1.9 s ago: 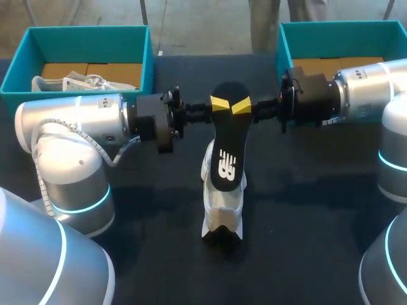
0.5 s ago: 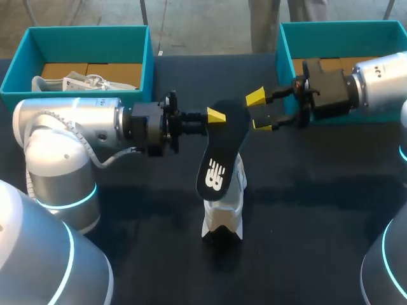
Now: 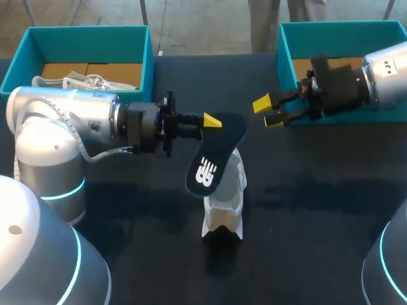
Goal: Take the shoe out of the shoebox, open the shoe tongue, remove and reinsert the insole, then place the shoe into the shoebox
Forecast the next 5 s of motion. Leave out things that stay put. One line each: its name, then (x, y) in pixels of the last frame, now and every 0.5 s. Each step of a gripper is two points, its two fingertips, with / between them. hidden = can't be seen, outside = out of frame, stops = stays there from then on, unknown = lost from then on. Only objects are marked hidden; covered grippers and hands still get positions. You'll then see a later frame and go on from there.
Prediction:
black insole with white logo: (217, 151) (217, 153) (207, 152) (193, 149) (191, 149) (192, 150) (193, 152) (192, 170) (194, 177) (196, 185) (198, 192)
robot's left gripper: (221, 126)/(221, 129) (221, 127)/(221, 130) (215, 132)/(215, 135) (208, 139)/(208, 142) (208, 143)/(208, 146) (208, 144)/(208, 147) (209, 148)/(209, 151) (208, 165)/(208, 168) (208, 178)/(208, 181) (211, 185)/(211, 187) (210, 187)/(210, 189)
robot's right gripper: (254, 110)/(265, 122) (255, 112)/(265, 123) (272, 126)/(279, 120) (288, 140)/(290, 124) (291, 145)/(296, 128) (298, 154)/(302, 134) (298, 167)/(297, 138) (294, 187)/(293, 154) (287, 197)/(288, 164) (274, 211)/(274, 176) (272, 212)/(270, 177)

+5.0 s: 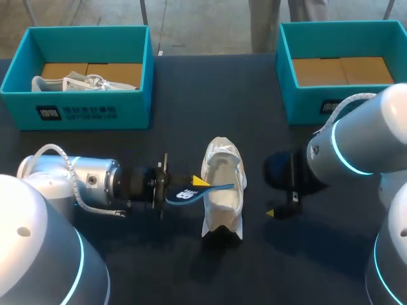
black insole with white logo: (198, 192) (203, 194) (209, 197) (216, 199) (219, 202) (220, 204) (221, 206) (222, 200) (222, 195) (223, 193) (224, 191)
robot's left gripper: (210, 187)/(210, 189) (211, 188)/(211, 191) (216, 190)/(215, 192) (219, 193)/(219, 195) (220, 194)/(220, 196) (219, 192)/(218, 194) (223, 183)/(222, 200) (222, 187)/(221, 197) (221, 192)/(220, 194) (222, 185)/(221, 192) (225, 185)/(224, 195)
robot's right gripper: (272, 212)/(270, 177) (265, 214)/(263, 180) (264, 207)/(261, 173) stops

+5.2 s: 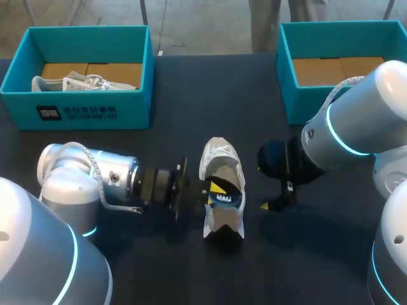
black insole with white logo: (225, 191) (223, 185) (223, 183) (223, 182) stops
robot's left gripper: (225, 194)/(225, 196) (224, 192)/(224, 194) (229, 186)/(228, 198) (227, 194)/(226, 196) (229, 190)/(229, 192) (231, 190)/(231, 194) (230, 191)/(230, 193) (235, 184)/(233, 197) (229, 193)/(229, 196) (234, 186)/(232, 195) (226, 194)/(226, 198)

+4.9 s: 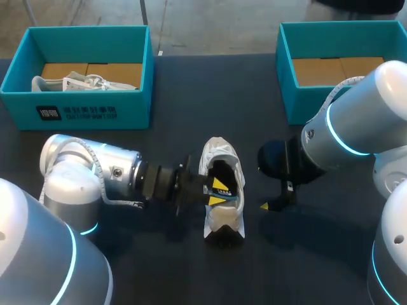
robot's left gripper: (228, 190)/(226, 199) (228, 190)/(225, 198) (219, 175)/(209, 202) (207, 194)/(207, 195) (210, 191)/(209, 192) (211, 191)/(210, 191) (211, 192)/(210, 193) (204, 186)/(204, 187) (212, 185)/(211, 185) (223, 196)/(223, 196) (228, 208)/(227, 208)
robot's right gripper: (265, 206)/(263, 172) (265, 206)/(263, 172) (265, 206)/(263, 172) (265, 206)/(263, 172) (271, 197)/(270, 164) (293, 183)/(292, 149) (313, 172)/(310, 137) (332, 161)/(329, 126) (336, 159)/(333, 124) stops

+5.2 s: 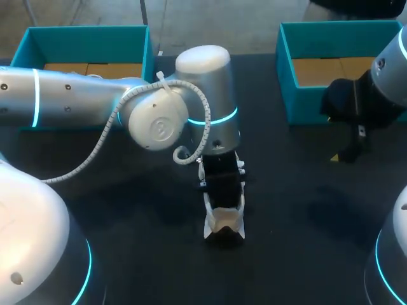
robot's left gripper: (229, 215)/(228, 215) (226, 216)/(225, 216) (227, 217)/(226, 217) (218, 193)/(217, 193) (218, 184)/(217, 184) (220, 179)/(216, 180) (230, 181)/(200, 184) (232, 178)/(198, 181) (234, 163)/(199, 167) (235, 141)/(199, 147) (229, 136)/(196, 139)

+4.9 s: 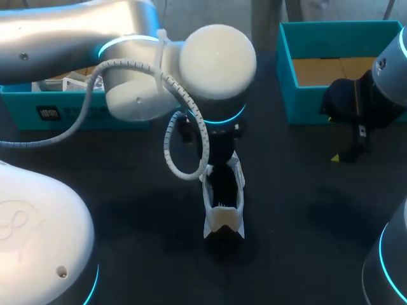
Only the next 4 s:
robot's left gripper: (229, 136)/(193, 140) (231, 142)/(209, 143) (238, 149)/(216, 147) (236, 159)/(214, 155) (231, 163)/(208, 160) (229, 144)/(208, 143) (232, 160)/(215, 158) (224, 167)/(206, 165) (224, 154)/(207, 155)

